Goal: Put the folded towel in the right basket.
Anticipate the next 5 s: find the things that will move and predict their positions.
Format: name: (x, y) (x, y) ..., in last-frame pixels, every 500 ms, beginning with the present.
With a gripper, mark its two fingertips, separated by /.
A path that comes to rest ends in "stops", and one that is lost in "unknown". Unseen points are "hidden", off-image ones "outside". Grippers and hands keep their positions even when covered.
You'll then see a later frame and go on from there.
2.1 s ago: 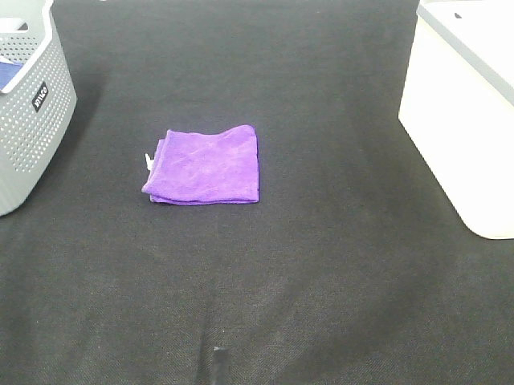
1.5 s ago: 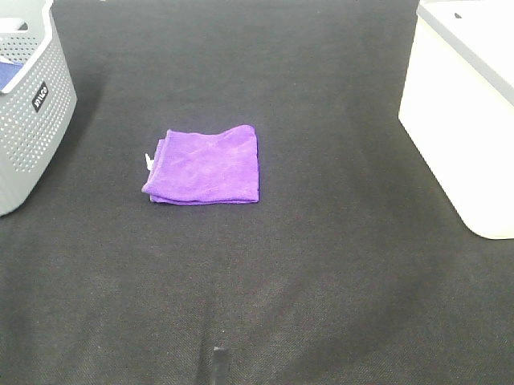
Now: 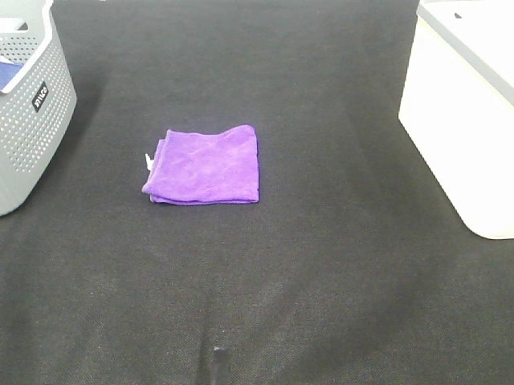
folded purple towel: (205, 167) (205, 167) (205, 167) (205, 167) (205, 167) (205, 167) (205, 167) (205, 167) (205, 167) (201, 168) (229, 138)
black robot gripper: outside outside outside outside outside outside (292, 72)/(357, 94) (273, 102)/(332, 123) (255, 131)/(307, 151) (223, 151)/(266, 166) (194, 157)/(231, 166)

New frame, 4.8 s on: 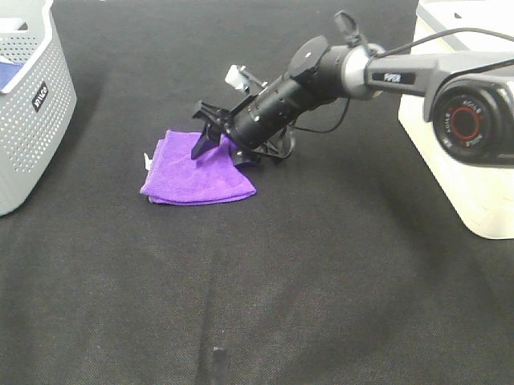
folded purple towel: (196, 169) (279, 91) (362, 12) (497, 2) hidden hidden hidden hidden hidden hidden hidden

